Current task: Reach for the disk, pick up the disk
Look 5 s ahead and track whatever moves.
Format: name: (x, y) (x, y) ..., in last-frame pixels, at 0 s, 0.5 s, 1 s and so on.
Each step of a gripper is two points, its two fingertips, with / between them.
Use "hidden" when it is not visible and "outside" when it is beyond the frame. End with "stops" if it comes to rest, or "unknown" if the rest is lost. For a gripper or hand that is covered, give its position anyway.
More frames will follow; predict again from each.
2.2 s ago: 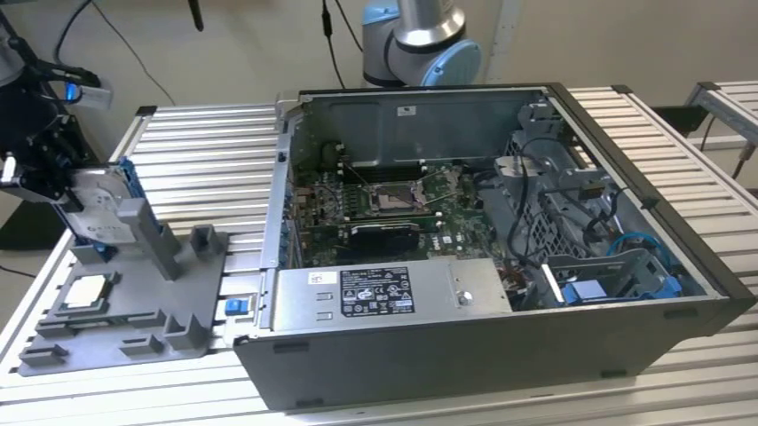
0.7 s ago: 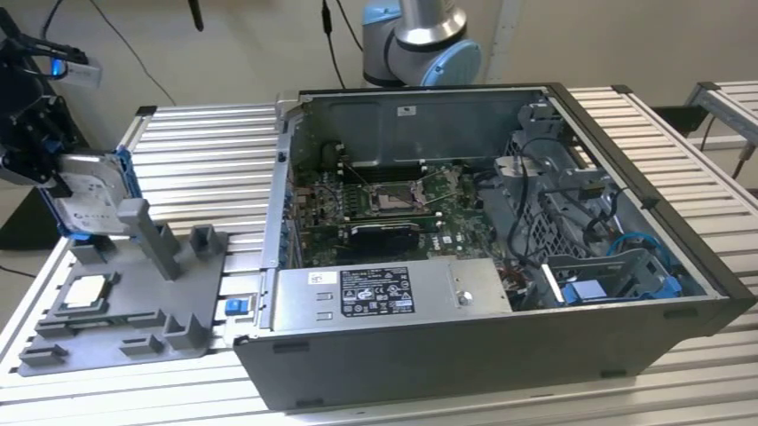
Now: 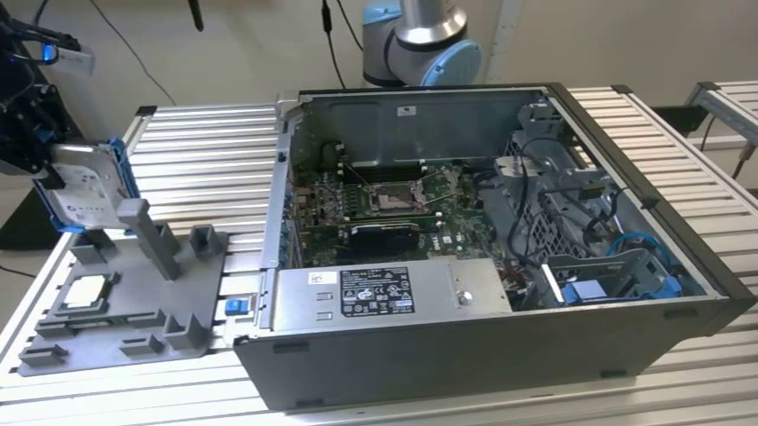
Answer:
hard disk in blue caddy: (86, 186) (82, 180) (78, 173) (73, 166) (69, 159) (65, 152) (63, 147) (63, 144) (61, 139) (57, 133) (51, 123)
gripper: (60, 186)/(60, 186) (54, 180)/(54, 180) (49, 173)/(49, 173) (43, 166)/(43, 166) (37, 158)/(37, 158) (31, 150)/(31, 150) (26, 144)/(26, 144) (29, 143)/(29, 143) (28, 140)/(28, 140) (22, 132)/(22, 132) (15, 123)/(15, 123)

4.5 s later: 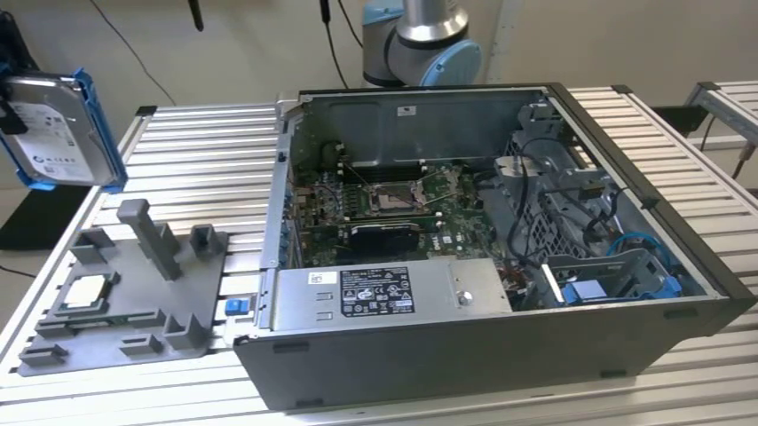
hard disk in blue caddy: (57, 133) (51, 123) (45, 114) (39, 104) (42, 100) (39, 92) (33, 80) (25, 65) (17, 51) (9, 36) (4, 21)
gripper: (22, 132)/(22, 132) (15, 123)/(15, 123) (7, 113)/(7, 113) (1, 104)/(1, 104) (6, 102)/(6, 102) (4, 94)/(4, 94) outside outside outside outside outside

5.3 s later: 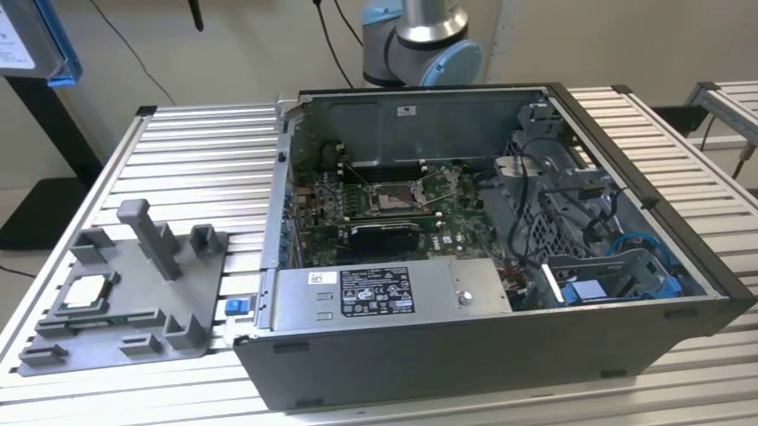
hard disk in blue caddy: (1, 12) (3, 6) (6, 3) (11, 2) (27, 9) (47, 14) (73, 19) (97, 22) (121, 24) (144, 25) (165, 25)
gripper: outside outside outside outside outside outside (24, 11)/(24, 11) (52, 14)/(52, 14) (78, 16)/(78, 16) (105, 18)/(105, 18) (128, 19)/(128, 19)

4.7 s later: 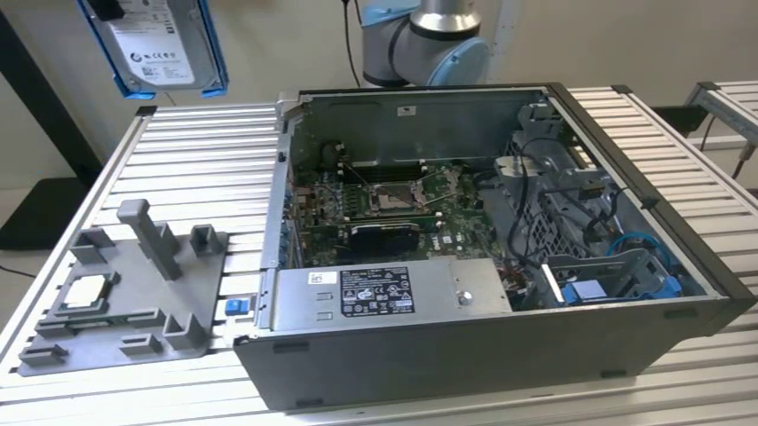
hard disk in blue caddy: (153, 25) (173, 26) (193, 26) (215, 27) (236, 28) (256, 28) (276, 29) (294, 29) (313, 30) (333, 30) (352, 30)
gripper: (115, 18)/(115, 18) (137, 20)/(137, 20) (158, 21)/(158, 21) (179, 22)/(179, 22) (201, 23)/(201, 23) (222, 24)/(222, 24) (243, 24)/(243, 24) (264, 25)/(264, 25) (284, 26)/(284, 26) (305, 27)/(305, 27) (324, 28)/(324, 28)

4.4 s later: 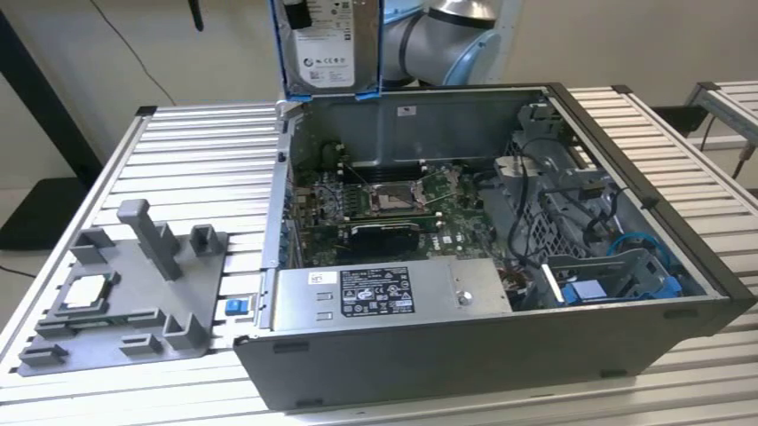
hard disk in blue caddy: (329, 30) (348, 30) (367, 31) (385, 31) (404, 32) (423, 32) (443, 32) (462, 32) (480, 32) (497, 31) (511, 30)
gripper: (300, 27)/(300, 27) (320, 28)/(320, 28) (340, 29)/(340, 29) (359, 30)/(359, 30) (377, 31)/(377, 31) (395, 32)/(395, 32) (413, 32)/(413, 32) (432, 33)/(432, 33) (453, 32)/(453, 32) (470, 32)/(470, 32) (487, 31)/(487, 31)

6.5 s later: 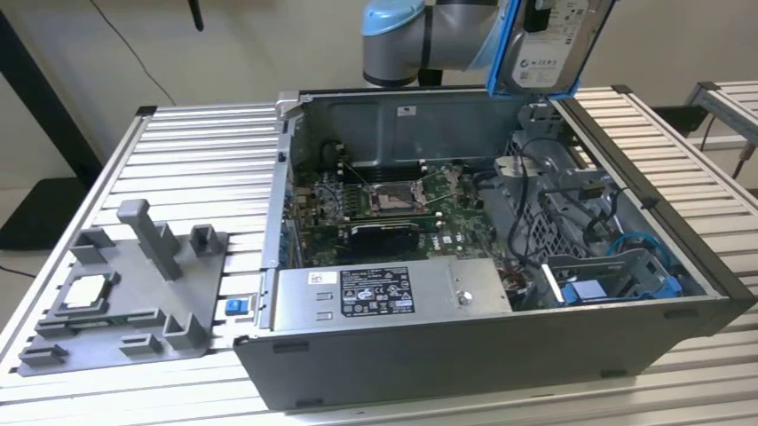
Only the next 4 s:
hard disk in blue caddy: (552, 28) (554, 31) (556, 34) (558, 37) (561, 40) (565, 44) (572, 48) (579, 51) (587, 55)
gripper: (528, 31)/(528, 31) (528, 31)/(528, 31) (528, 31)/(528, 31) (531, 34)/(531, 34) (535, 37)/(535, 37) (539, 42)/(539, 42) (544, 46)/(544, 46) (550, 48)/(550, 48) (559, 55)/(559, 55)

